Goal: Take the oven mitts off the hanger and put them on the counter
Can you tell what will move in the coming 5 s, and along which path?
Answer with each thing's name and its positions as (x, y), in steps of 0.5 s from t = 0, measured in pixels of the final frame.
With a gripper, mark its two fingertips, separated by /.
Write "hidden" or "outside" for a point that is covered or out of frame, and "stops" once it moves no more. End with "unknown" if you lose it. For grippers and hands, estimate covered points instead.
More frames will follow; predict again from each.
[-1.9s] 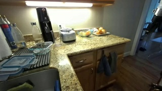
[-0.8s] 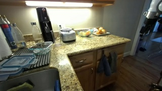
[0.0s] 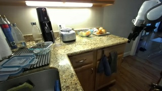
gripper: (133, 40)/(129, 42) (132, 42)/(128, 44) (126, 50)/(121, 52) (122, 54)/(117, 57) (120, 55)/(116, 58) (117, 59)/(113, 62) (113, 59)/(109, 62) (111, 60)/(107, 62) (109, 61)/(105, 63) (107, 62)/(105, 62) (106, 62)/(105, 62)

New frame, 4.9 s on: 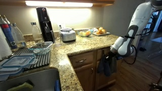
blue oven mitt: (107, 66) (108, 66) (109, 66) (110, 63) (109, 56) (108, 48) (106, 39) (105, 37) (104, 38) (104, 40) (105, 41)
gripper: (106, 62)/(105, 62) (107, 61)/(106, 62) (109, 60)/(109, 61) (110, 57)/(110, 57) (110, 50)/(109, 50) (108, 40)/(108, 40) (108, 32)/(107, 32) (107, 32)/(106, 32) (104, 34)/(104, 34) (104, 34)/(101, 35) (106, 34)/(101, 36)

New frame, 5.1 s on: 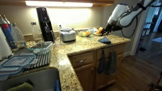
gripper: (106, 35)/(101, 36) (111, 34)/(106, 36) (118, 41)/(113, 43) (122, 48)/(118, 50) (122, 53)/(117, 55) (121, 55)/(116, 56) (117, 59)/(111, 60) (111, 57)/(105, 58) (110, 57)/(105, 58) (109, 58)/(103, 58) (108, 59)/(102, 60)

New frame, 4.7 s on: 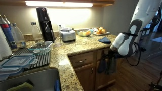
blue oven mitt: (102, 65) (102, 65) (102, 65) (102, 65) (102, 65) (103, 65) (104, 65) (107, 65) (108, 64) (109, 59) (109, 51)
gripper: (109, 59)/(103, 60) (107, 59)/(101, 60) (106, 60)/(100, 61) (105, 60)/(99, 61) (103, 61)/(100, 62) (103, 62)/(103, 62) (105, 61)/(104, 61) (107, 60)/(106, 60) (108, 58)/(108, 58) (109, 53)/(108, 53) (109, 45)/(109, 46)

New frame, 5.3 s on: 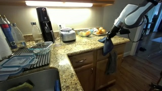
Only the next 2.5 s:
blue oven mitt: (108, 46) (105, 42) (101, 40) (99, 42) (98, 42) (97, 42)
gripper: (108, 40)/(107, 40) (104, 34)/(103, 34) (101, 34)/(100, 34) (98, 38)/(98, 38) (99, 36)/(96, 36) (100, 33)/(95, 33)

